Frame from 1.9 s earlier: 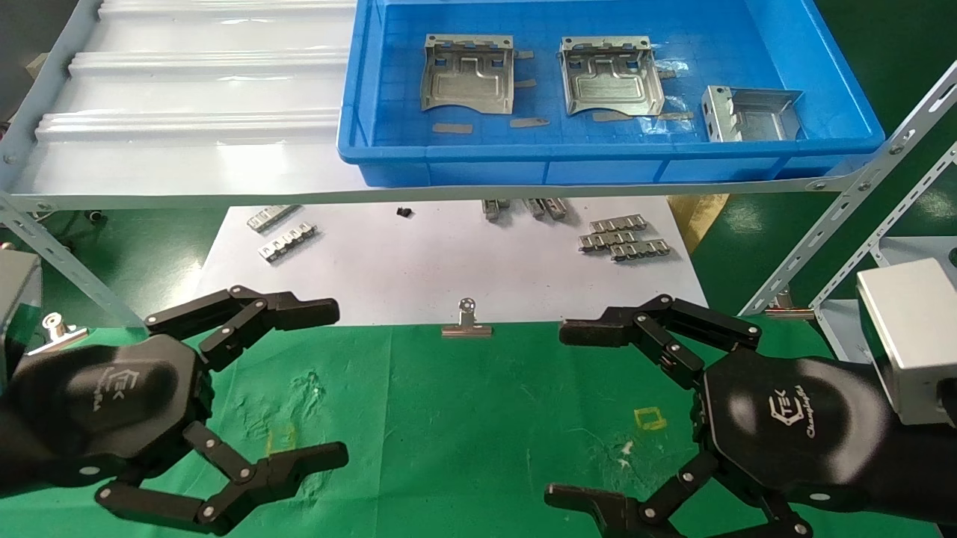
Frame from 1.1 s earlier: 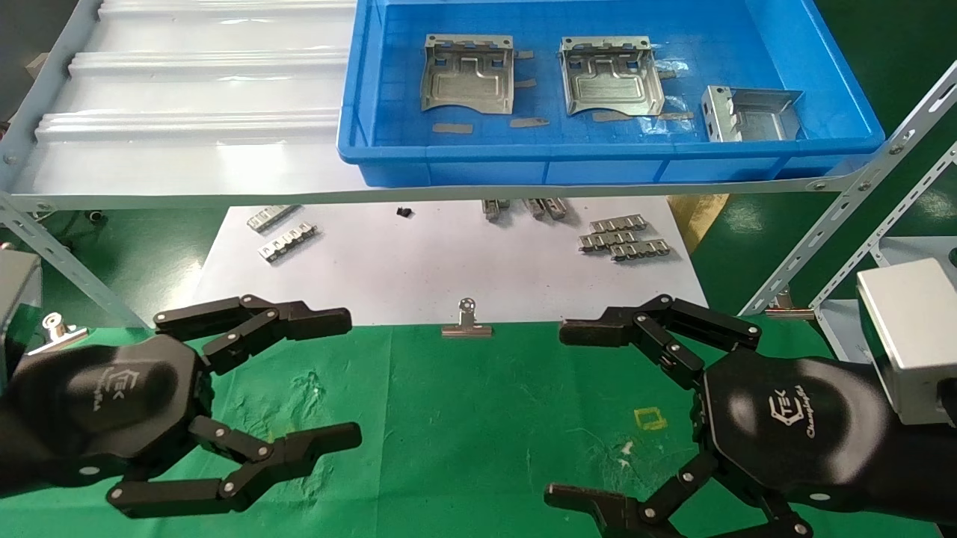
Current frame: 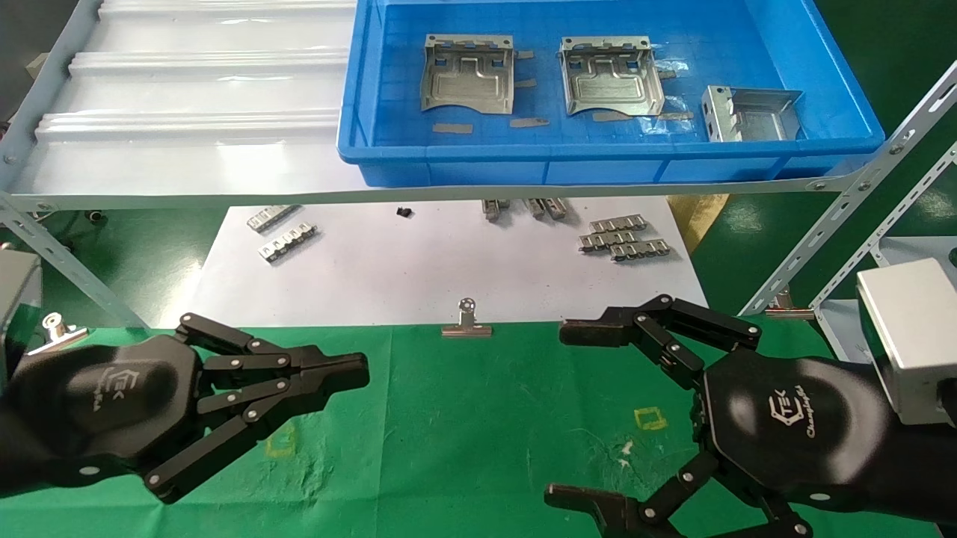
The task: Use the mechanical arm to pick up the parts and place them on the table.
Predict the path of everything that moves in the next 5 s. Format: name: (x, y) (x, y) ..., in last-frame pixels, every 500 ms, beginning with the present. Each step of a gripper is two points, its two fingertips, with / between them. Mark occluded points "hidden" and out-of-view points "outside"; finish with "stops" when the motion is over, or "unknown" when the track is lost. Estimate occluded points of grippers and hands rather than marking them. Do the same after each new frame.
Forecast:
stamped metal bracket: (610, 75) (610, 75) (610, 75) (610, 75) (610, 75) (610, 75) (610, 75) (610, 73) (611, 63) (604, 46) (582, 21)
robot's left gripper: (343, 418)/(343, 406) (343, 415)/(343, 409) (343, 415)/(343, 409) (343, 418)/(343, 406) (340, 437)/(340, 389) (327, 469)/(328, 366) (317, 484)/(320, 357) stops
robot's right gripper: (546, 470)/(558, 344) (495, 149)/(537, 84) (507, 50)/(559, 21) (533, 54)/(588, 32) (528, 53)/(575, 30) (523, 93)/(569, 65) (529, 101)/(578, 76) (536, 80)/(575, 63) (553, 69)/(570, 61) (558, 60)/(562, 58) (534, 36)/(537, 33)

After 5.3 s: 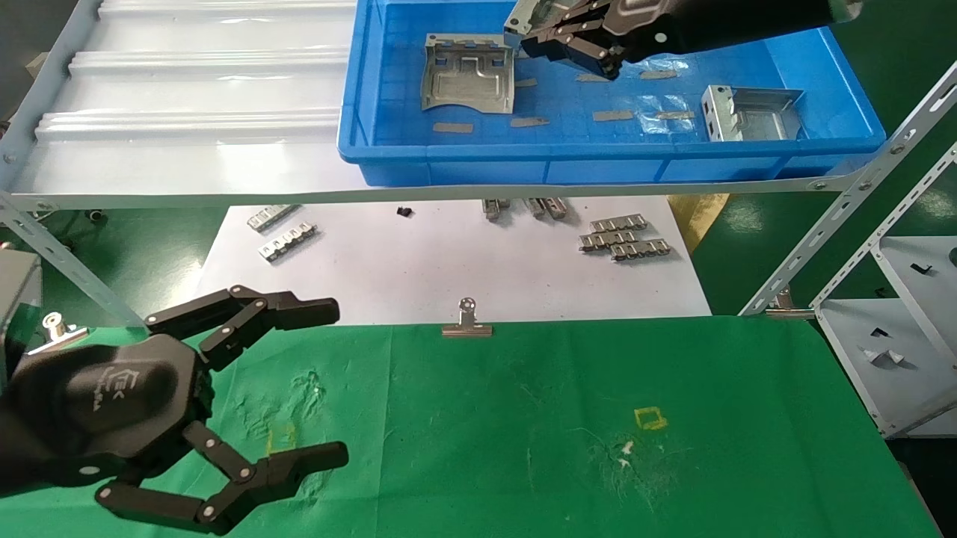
stamped metal bracket: (568, 6) (595, 141) (627, 299) (648, 383) (650, 395) (652, 407) (650, 412) stops
robot's right gripper: (522, 73)/(524, 70) (554, 181)/(554, 176) (606, 377)/(605, 372) (644, 455)/(642, 452) (654, 473)/(652, 469) (664, 474)/(662, 471) (662, 463)/(659, 456) (621, 426)/(618, 399) (595, 400)/(596, 346) (565, 429)/(567, 359) (524, 446)/(531, 367)

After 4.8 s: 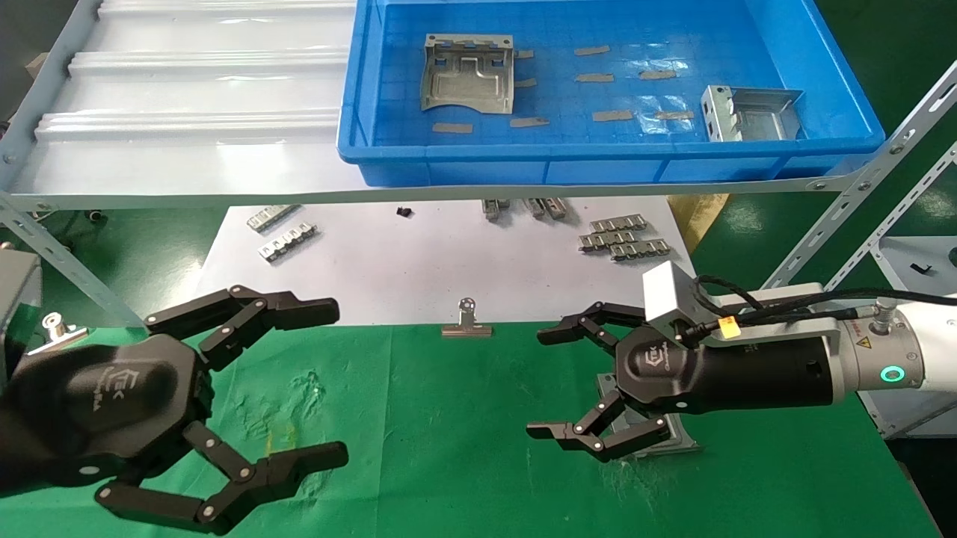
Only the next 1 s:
robot's right gripper: (537, 441)/(542, 366) (516, 452)/(525, 365) (527, 471)/(536, 364)

